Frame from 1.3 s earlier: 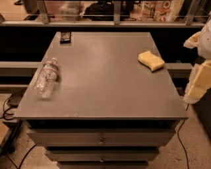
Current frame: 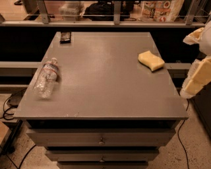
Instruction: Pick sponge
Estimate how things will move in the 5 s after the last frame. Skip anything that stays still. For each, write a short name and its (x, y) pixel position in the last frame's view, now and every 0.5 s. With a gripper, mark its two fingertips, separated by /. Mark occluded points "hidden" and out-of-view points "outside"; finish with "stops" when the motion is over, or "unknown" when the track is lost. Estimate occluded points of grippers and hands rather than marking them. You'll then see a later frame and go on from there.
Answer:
yellow sponge: (151, 61) (151, 61) (151, 61) (151, 61) (151, 61) (151, 61) (151, 61) (151, 61) (151, 61) (150, 58) (149, 52)
robot gripper: (184, 95)/(185, 41) (176, 81)/(181, 33) (171, 74)/(178, 31) (166, 69)/(175, 31) (159, 67)/(171, 34) (154, 67)/(167, 39) (150, 69)/(163, 44) (147, 70)/(159, 49) (145, 71)/(156, 53) (146, 64)/(152, 52) (145, 57)/(150, 46)

